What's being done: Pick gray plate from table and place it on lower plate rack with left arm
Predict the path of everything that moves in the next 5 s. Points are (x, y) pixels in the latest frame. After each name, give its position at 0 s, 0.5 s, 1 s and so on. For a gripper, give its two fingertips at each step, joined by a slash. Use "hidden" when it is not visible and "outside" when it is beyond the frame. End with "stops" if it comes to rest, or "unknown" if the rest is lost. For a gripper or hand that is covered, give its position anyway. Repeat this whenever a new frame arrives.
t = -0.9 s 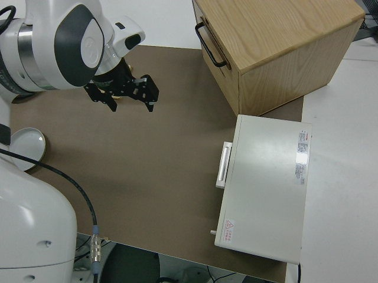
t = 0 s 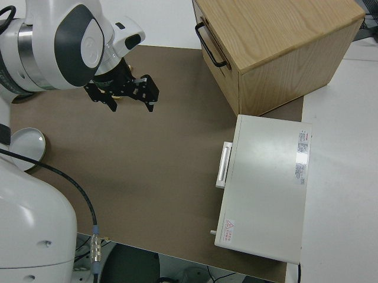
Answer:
gray plate: (24, 150) (24, 150) (24, 150) (24, 150) (24, 150) (25, 141) (25, 133) hidden hidden hidden hidden
left gripper: outside outside outside outside (14, 150)/(2, 152) (10, 142)/(2, 146) (7, 134)/(1, 140) outside outside outside outside

